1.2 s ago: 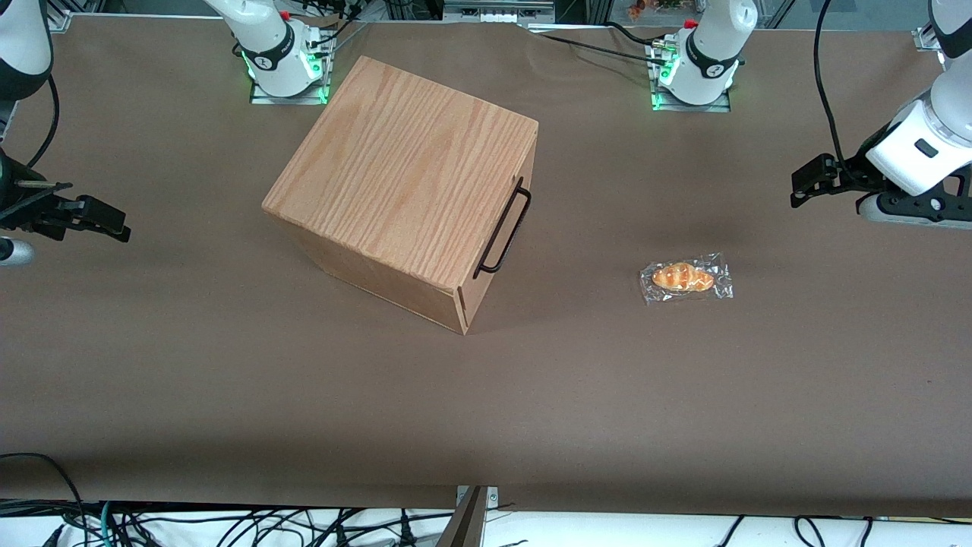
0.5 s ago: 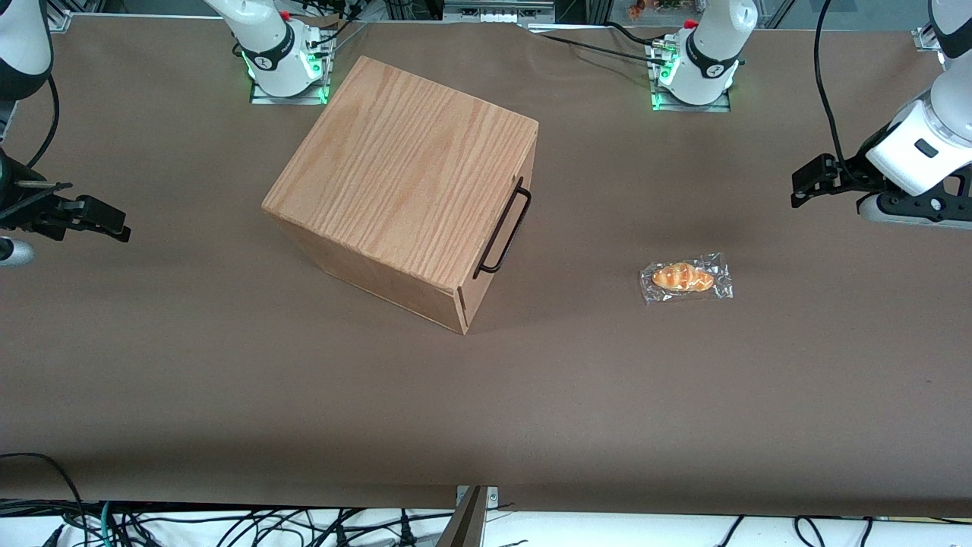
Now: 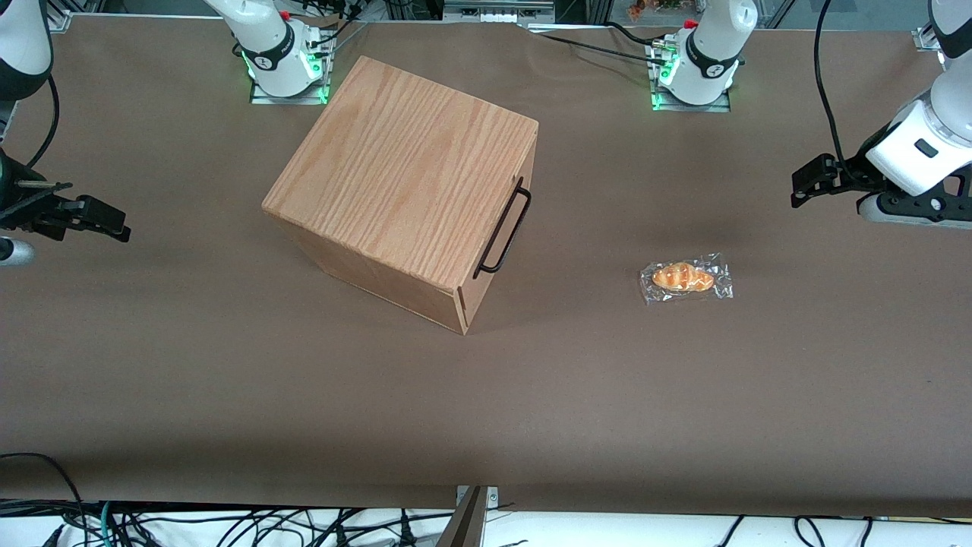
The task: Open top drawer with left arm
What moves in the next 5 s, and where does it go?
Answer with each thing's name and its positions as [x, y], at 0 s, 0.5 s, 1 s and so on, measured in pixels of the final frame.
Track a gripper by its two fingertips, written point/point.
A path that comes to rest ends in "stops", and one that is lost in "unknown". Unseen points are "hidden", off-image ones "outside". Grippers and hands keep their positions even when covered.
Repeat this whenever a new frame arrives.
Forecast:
gripper: [793, 202]/[854, 207] [792, 198]/[853, 204] [792, 198]/[853, 203] [786, 197]/[846, 203] [717, 193]/[772, 205] [603, 199]/[651, 220] [537, 222]/[581, 244] [514, 223]/[556, 244] [505, 223]/[546, 245] [504, 224]/[545, 246] [511, 229]/[551, 251]

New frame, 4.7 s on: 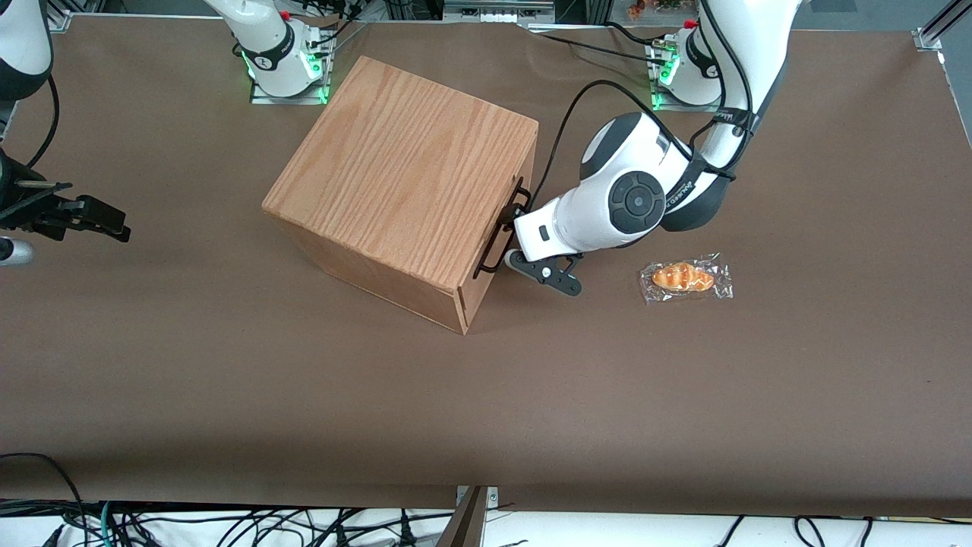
wooden drawer with black handle: [439, 208] [443, 210] [457, 215] [482, 225] [505, 235] [525, 243] [545, 250] stops
gripper: [506, 226]/[547, 248] [515, 232]/[555, 254] [530, 239]/[571, 260] [566, 254]/[607, 273] [579, 259]/[621, 278] [619, 276]/[661, 296] [621, 276]/[663, 296] [623, 272]/[664, 291] [651, 249]/[695, 269] [732, 223]/[788, 242] [795, 219]/[860, 231]

